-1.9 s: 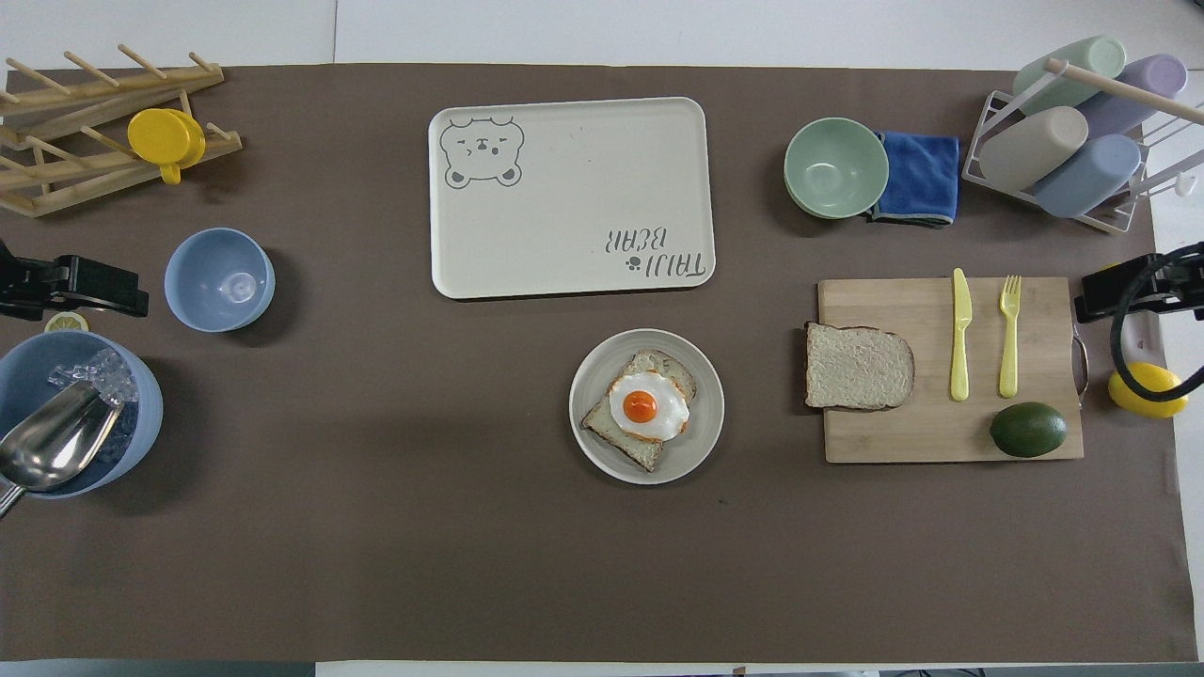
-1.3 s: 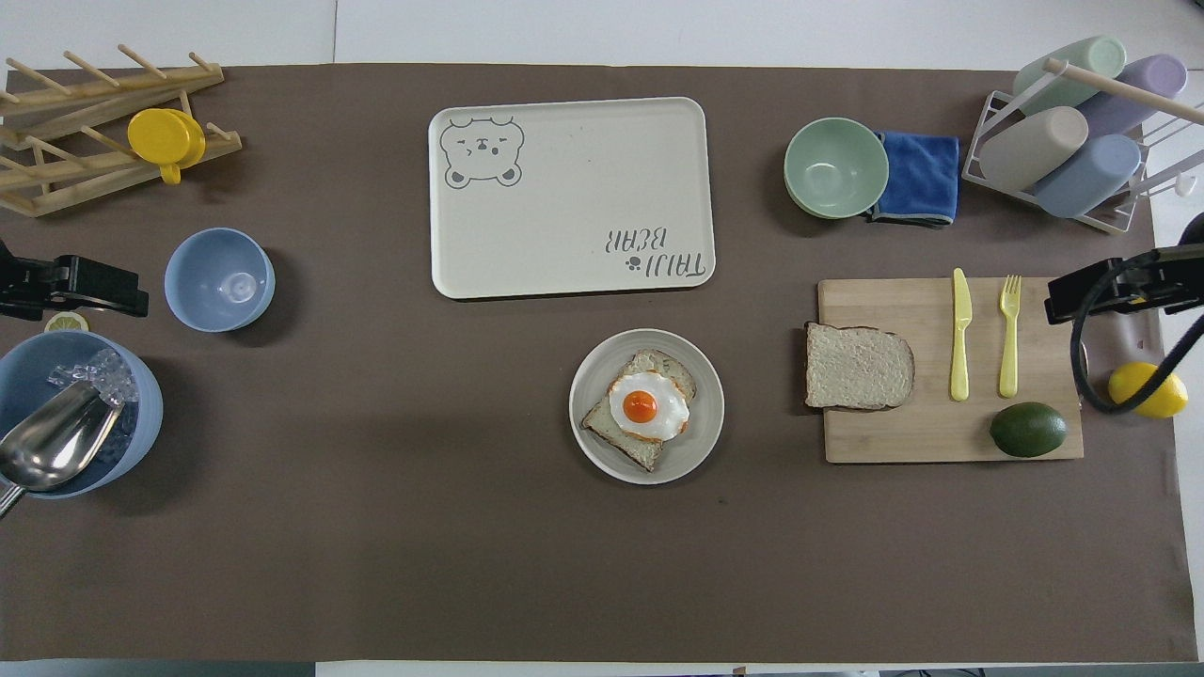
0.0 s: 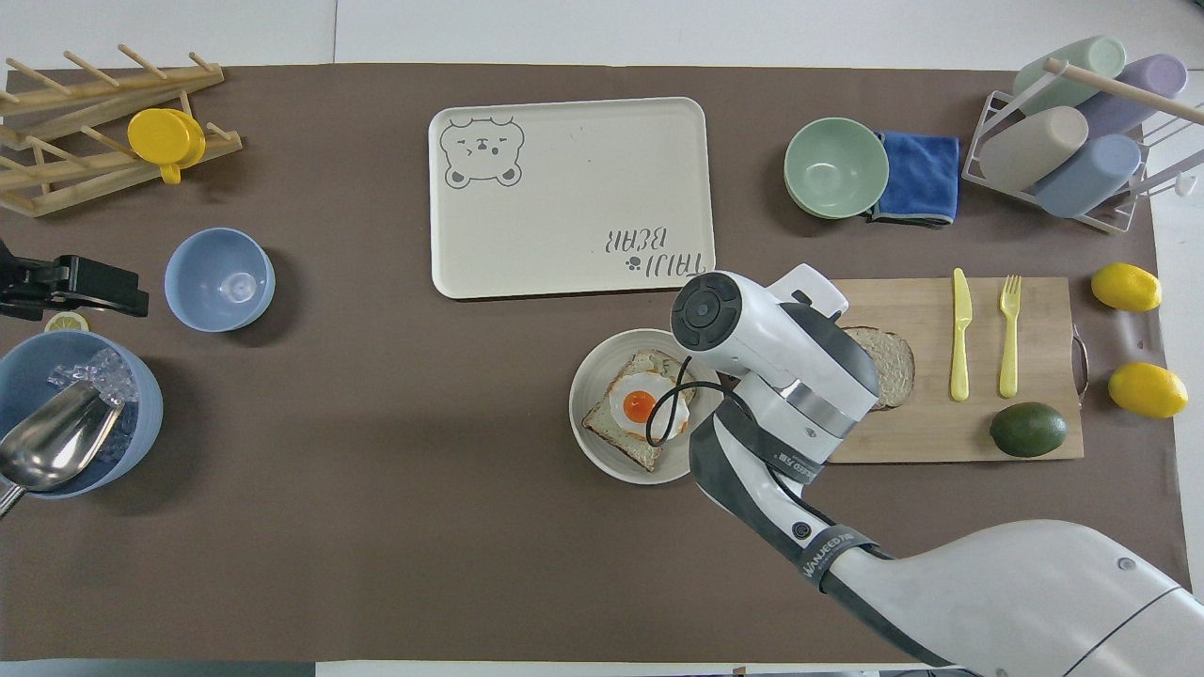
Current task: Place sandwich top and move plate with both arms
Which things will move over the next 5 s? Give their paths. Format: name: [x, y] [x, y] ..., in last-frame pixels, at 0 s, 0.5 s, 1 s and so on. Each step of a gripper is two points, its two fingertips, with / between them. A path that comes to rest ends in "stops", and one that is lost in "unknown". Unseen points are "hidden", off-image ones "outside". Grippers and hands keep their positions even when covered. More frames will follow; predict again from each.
plain bread slice: [858, 367] [858, 367] [865, 367] [791, 361] [704, 371] [666, 382] [651, 395] stops
robot's left gripper: [135, 302]/[36, 307] [135, 302]/[36, 307] [136, 302]/[36, 307] [136, 302]/[36, 307] [136, 302]/[36, 307] [136, 303]/[36, 307] [135, 303]/[36, 308] [134, 303]/[34, 308] [137, 307]/[38, 312] [144, 313]/[47, 318] [284, 319]/[199, 329]
robot's right gripper: [843, 364]/[775, 364] [855, 368]/[792, 372] [850, 375]/[815, 378] [827, 366]/[817, 367] [714, 384]/[707, 385] [683, 395]/[676, 396] [655, 407]/[648, 408] [637, 410]/[629, 411] [634, 409]/[590, 414] [632, 389]/[565, 391] [878, 323]/[787, 321]

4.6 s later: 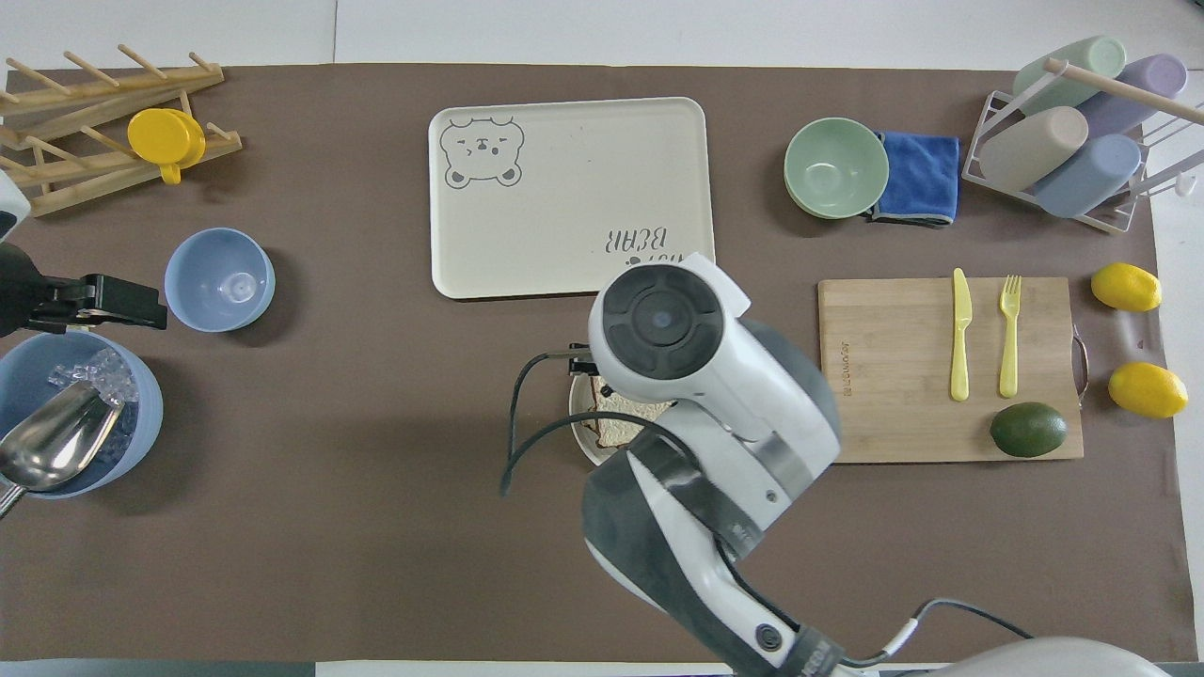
plain bread slice: [645, 401] [645, 401] [645, 401] [645, 401] [645, 401] [645, 401] [646, 400] [647, 397] [633, 351] [594, 223] [575, 172]
round white plate: [645, 406] [645, 406] [645, 406] [645, 406] [645, 406] [645, 406] [645, 406] [643, 404] [630, 362] [590, 244] [573, 193]
bread slice with egg topping: [640, 410] [640, 410] [640, 410] [640, 410] [640, 410] [640, 410] [640, 410] [640, 408] [624, 367] [584, 252] [567, 201]
fried egg: hidden hidden hidden hidden hidden hidden hidden hidden hidden [585, 222] [575, 191]
robot's left gripper: [157, 316]/[62, 321] [348, 324]/[268, 336] [515, 355]/[447, 363] [554, 374]/[490, 382] [576, 387]/[513, 395] [577, 393]/[530, 399] [582, 404]/[560, 407] [577, 404]/[574, 405] [555, 360]/[552, 361] [508, 251]/[505, 253] [506, 213]/[504, 215]
robot's right gripper: [680, 365]/[603, 364] [948, 320]/[852, 316] [1070, 316]/[972, 315] [1093, 318]/[997, 313] [1113, 329]/[1016, 324] [1128, 325]/[1032, 321] [1155, 318]/[1058, 314] [1173, 308]/[1073, 305] stops

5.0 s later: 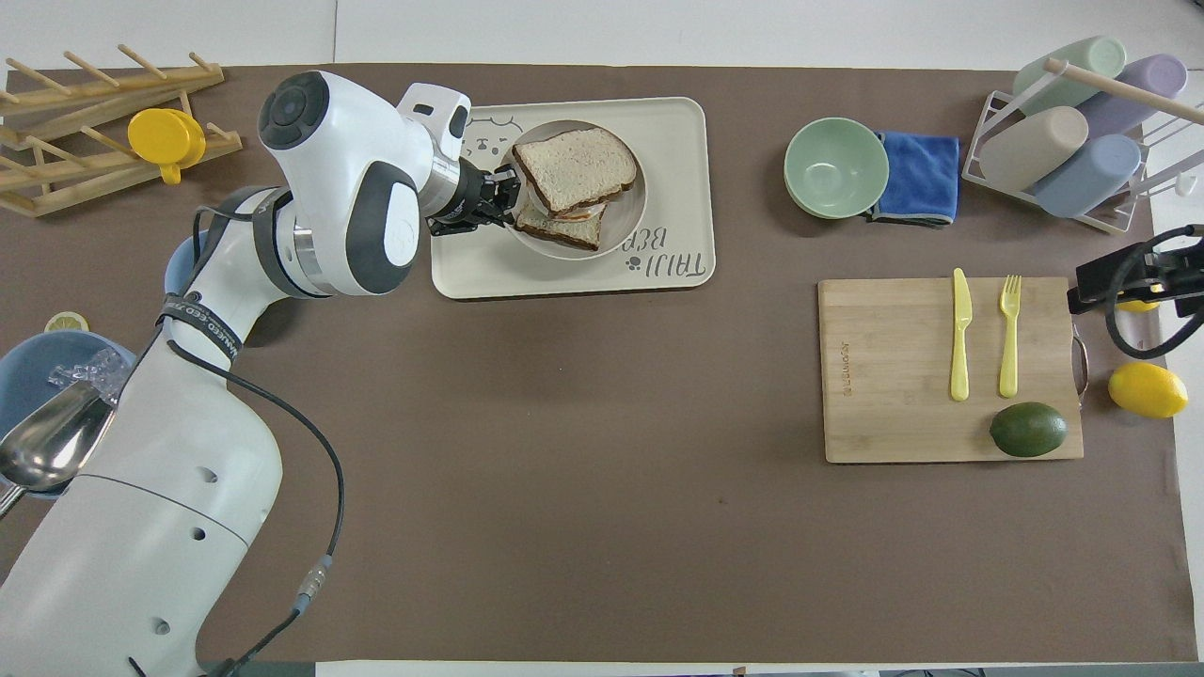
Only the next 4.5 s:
robot's left gripper: [507, 213]/[504, 215] [507, 209]/[490, 219] [472, 181]/[416, 213] [315, 160]/[245, 198] [203, 208]/[111, 232] [78, 321]/outside [163, 316]/[65, 326] [129, 286]/[26, 297] [133, 314]/[29, 324] [131, 314]/[27, 324]

